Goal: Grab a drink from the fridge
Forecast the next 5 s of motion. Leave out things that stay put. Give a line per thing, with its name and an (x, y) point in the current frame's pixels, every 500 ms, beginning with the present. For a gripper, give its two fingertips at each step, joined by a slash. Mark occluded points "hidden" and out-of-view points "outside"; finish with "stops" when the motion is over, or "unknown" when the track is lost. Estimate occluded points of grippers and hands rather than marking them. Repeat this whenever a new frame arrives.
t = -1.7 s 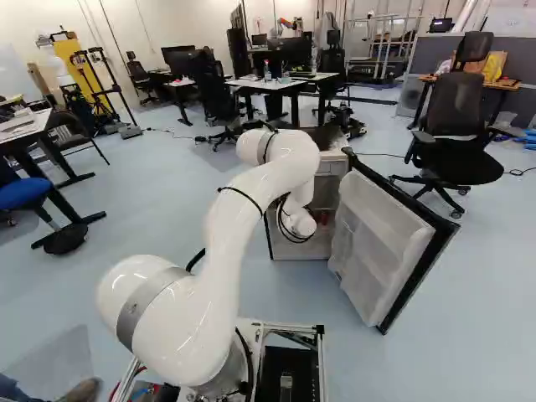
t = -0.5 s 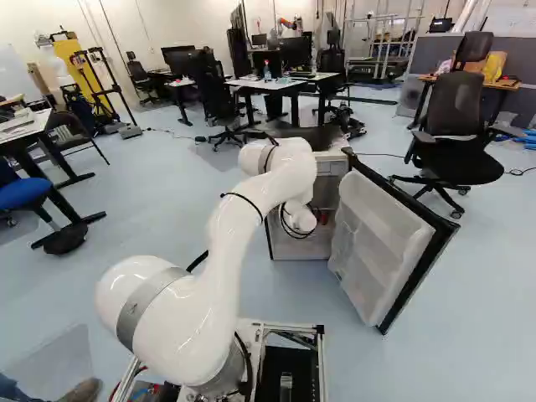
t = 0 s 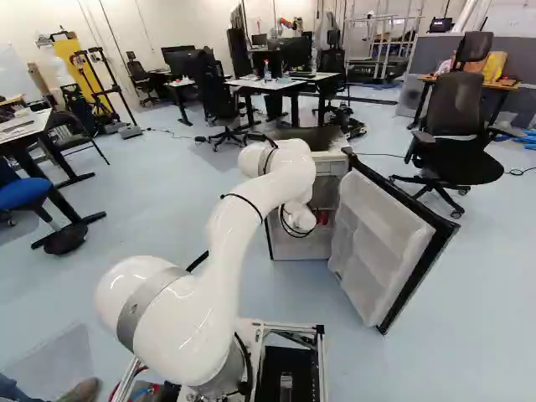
robot gripper: (285, 216)/(309, 216) (289, 216)/(304, 216) (291, 215)/(301, 215) (291, 213)/(301, 213) (291, 212)/(301, 212) (290, 212)/(301, 212) (290, 210)/(300, 210) (289, 209)/(300, 209) (288, 203)/(300, 203) (288, 196)/(301, 196) (289, 189)/(302, 189)

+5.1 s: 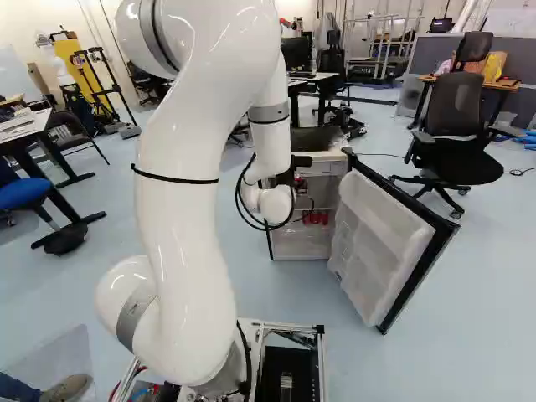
red soda can: (296, 185) (296, 178) (296, 172) (296, 165) (296, 158) (296, 151) (296, 145) (297, 141) stops
robot gripper: (289, 188)/(302, 188) (289, 181)/(303, 181) (289, 174)/(303, 174) (289, 167)/(304, 167) (289, 159)/(304, 159) (290, 152)/(305, 152) (290, 145)/(305, 145) (290, 141)/(305, 141) (291, 139)/(305, 139) stops

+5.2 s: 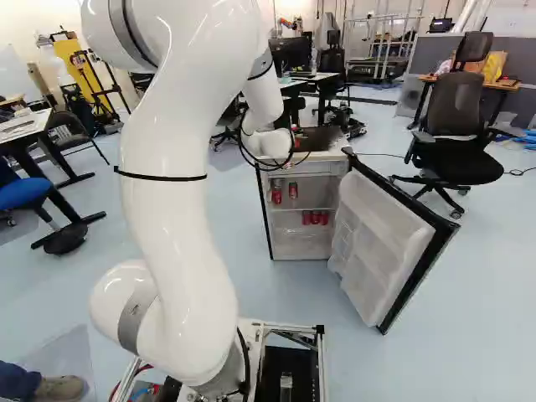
robot gripper: (287, 137)/(301, 137) (283, 137)/(304, 137) (277, 137)/(309, 137) (279, 137)/(311, 137) (281, 140)/(315, 140) (288, 144)/(324, 144) (299, 144)/(338, 144) (313, 140)/(352, 141) (330, 139)/(369, 142) (346, 143)/(386, 148) (362, 147)/(402, 154)

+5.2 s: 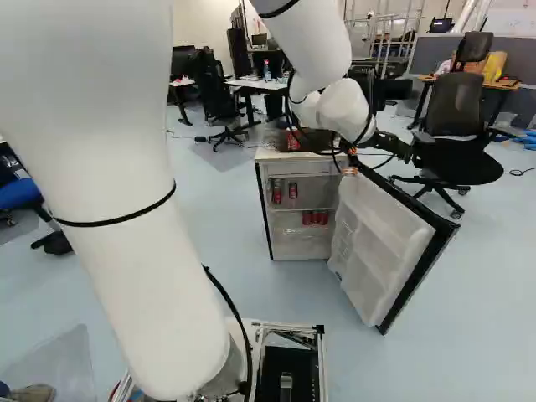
robot gripper: (368, 148)/(409, 157) (379, 155)/(418, 165) (388, 161)/(426, 172) (395, 164)/(434, 178) (401, 168)/(442, 184) (407, 171)/(450, 190) (413, 175)/(458, 194) (408, 184)/(453, 204) (406, 188)/(450, 208) (404, 191)/(448, 212) (401, 194)/(443, 217)

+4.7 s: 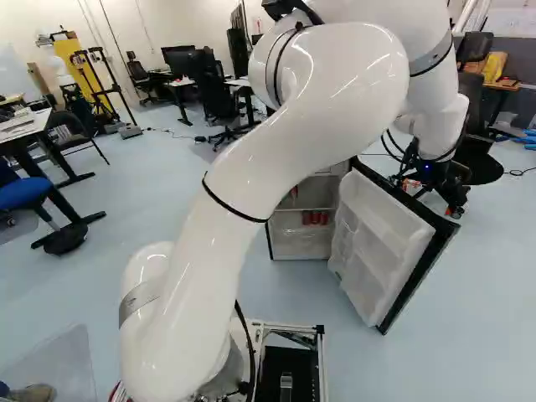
black mini fridge door: (386, 243) (380, 245) (372, 247) (363, 248) (350, 248) (339, 247) (330, 246) (323, 244) (321, 241) (318, 238) (315, 235)
robot gripper: (404, 192)/(446, 214) (399, 195)/(441, 219) (393, 200)/(435, 223) (384, 203)/(427, 227) (374, 208)/(417, 231) (365, 211)/(407, 234) (355, 215)/(398, 236) (344, 218)/(387, 236) (334, 219)/(377, 234) (324, 219)/(368, 231) (316, 216)/(360, 223)

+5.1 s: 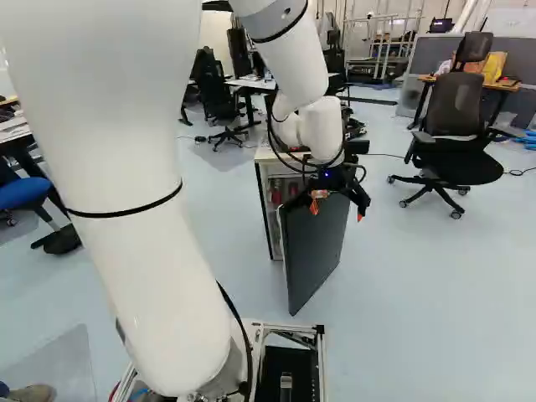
black mini fridge door: (315, 234) (312, 232) (310, 229) (307, 225) (306, 222) (305, 219) (305, 216) (305, 214) stops
robot gripper: (315, 215)/(358, 222) (308, 210)/(351, 212) (302, 204)/(345, 203) (296, 199)/(337, 194) (290, 193)/(329, 187) (283, 188)/(322, 181) (280, 185)/(316, 177) (279, 182)/(314, 173) (279, 179)/(313, 171) (278, 177)/(312, 168) (278, 175)/(312, 166)

